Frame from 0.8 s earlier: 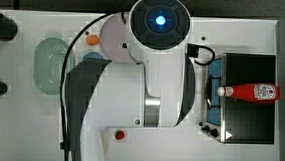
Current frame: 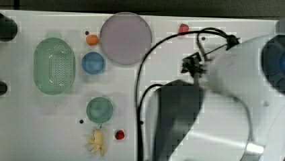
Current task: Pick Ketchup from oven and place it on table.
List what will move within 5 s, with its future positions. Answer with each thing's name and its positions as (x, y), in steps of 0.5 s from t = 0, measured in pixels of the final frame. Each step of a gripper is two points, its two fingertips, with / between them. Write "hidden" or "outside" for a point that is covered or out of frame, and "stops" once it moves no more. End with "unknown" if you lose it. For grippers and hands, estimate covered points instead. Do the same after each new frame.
red ketchup bottle: hidden hidden (250, 93) (250, 93) (249, 92) (242, 76) (225, 52) hidden hidden (142, 96) hidden
gripper: (209, 99)/(195, 71) (246, 103)/(240, 76) (282, 110)/(282, 84) (265, 107)/(268, 83) (258, 103)/(260, 86) (264, 100)/(265, 82) (238, 59)/(233, 34) (148, 69)/(137, 54) (159, 85)/(149, 72) (155, 93)/(146, 82) (157, 92)/(145, 77)

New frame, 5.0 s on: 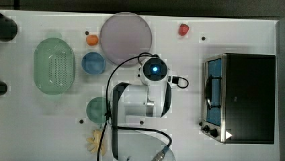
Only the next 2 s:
gripper: (158, 91)/(146, 76) (162, 78)/(148, 59) (161, 53)/(139, 25) (169, 65)/(151, 40) (175, 66)/(159, 41)

